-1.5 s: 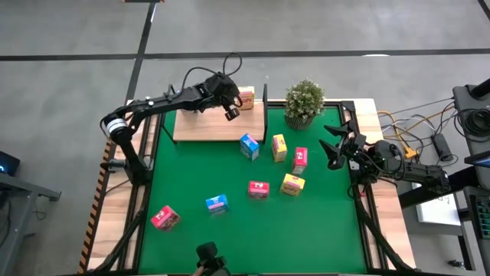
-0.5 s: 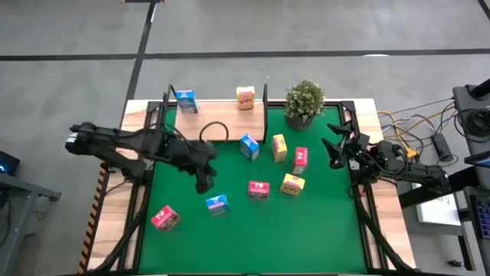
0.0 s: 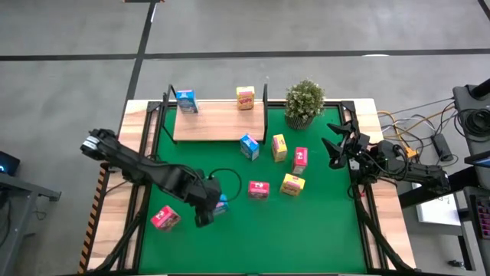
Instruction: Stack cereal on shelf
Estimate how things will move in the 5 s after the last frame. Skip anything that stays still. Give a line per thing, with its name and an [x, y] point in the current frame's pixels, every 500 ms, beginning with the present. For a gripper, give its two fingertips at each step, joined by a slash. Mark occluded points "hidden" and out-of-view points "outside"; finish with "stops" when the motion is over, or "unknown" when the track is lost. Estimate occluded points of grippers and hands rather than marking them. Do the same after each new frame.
blue cereal box: [217, 205] [217, 205] [217, 205] [217, 205] [217, 200] hidden [195, 120] stops
robot's left gripper: [210, 200]/[211, 207] [214, 193]/[216, 208] [217, 196]/[219, 210] [217, 200]/[219, 209] [217, 198]/[217, 206] [210, 151]/[208, 159] [195, 118]/[195, 125] [192, 114]/[192, 121] [191, 111]/[192, 120] [196, 110]/[197, 120] [209, 118]/[210, 123]

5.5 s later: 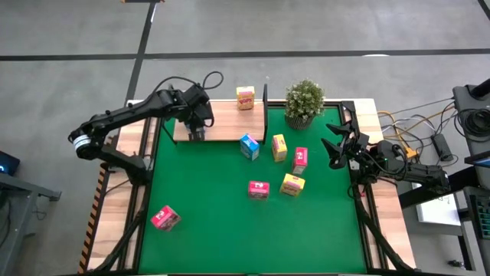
robot's left gripper: [204, 122]/[204, 122] [201, 123]/[201, 123] [204, 112]/[204, 112] [199, 114]/[199, 114] [200, 122]/[200, 122] [191, 127]/[191, 127] [190, 123]/[190, 123] [189, 126]/[189, 126] [189, 124]/[189, 124] stops

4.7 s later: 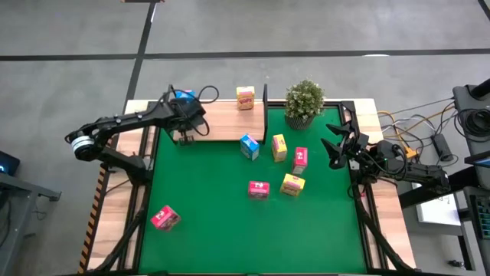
robot's left gripper: [188, 122]/[188, 122] [192, 125]/[192, 125] [198, 121]/[198, 121] [190, 108]/[191, 109] [183, 106]/[185, 118] [184, 103]/[186, 115] [185, 103]/[186, 115] [185, 102]/[186, 115] [187, 103]/[188, 115] stops

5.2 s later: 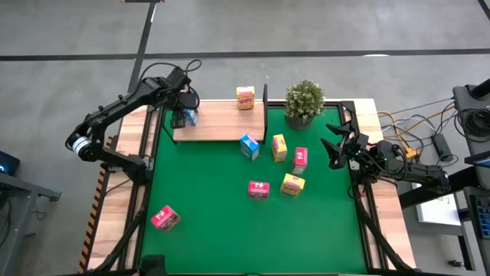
robot's left gripper: [186, 105]/[186, 113] [187, 104]/[187, 112] [186, 105]/[187, 113] [185, 106]/[186, 113] [185, 105]/[186, 113] [185, 105]/[186, 113] [185, 105]/[186, 113] [185, 105]/[186, 114] [186, 103]/[187, 114] [187, 95]/[189, 106] [210, 112]/[212, 122]

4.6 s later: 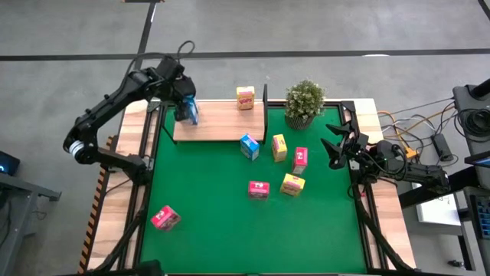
pink cereal box: [165, 219] [165, 219] [165, 219] [165, 219] [165, 219] [165, 219] [165, 219] [165, 219] [168, 219] [185, 213] [210, 183]
robot's left gripper: [190, 94]/[192, 105] [215, 121]/[216, 131] [221, 166]/[220, 178] [223, 175]/[222, 187] [200, 177]/[206, 185] [179, 211]/[190, 219] [156, 213]/[168, 224] [158, 213]/[168, 223] [163, 217]/[169, 224] [178, 209]/[183, 217] [203, 178]/[205, 188]
robot's right gripper: [320, 139]/[325, 126] [320, 139]/[325, 126] [328, 135]/[334, 121] stops

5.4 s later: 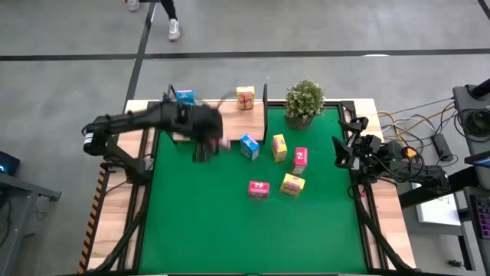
pink cereal box: [218, 142] [216, 124] [214, 106] [214, 99] stops
robot's left gripper: [212, 133]/[212, 143] [213, 95]/[212, 104] [214, 88]/[213, 96] [213, 91]/[212, 98] [214, 90]/[213, 97] [213, 91]/[213, 98] [214, 91]/[214, 98] [214, 91]/[214, 98] [214, 90]/[214, 99] [216, 84]/[216, 93] [233, 103]/[232, 111]

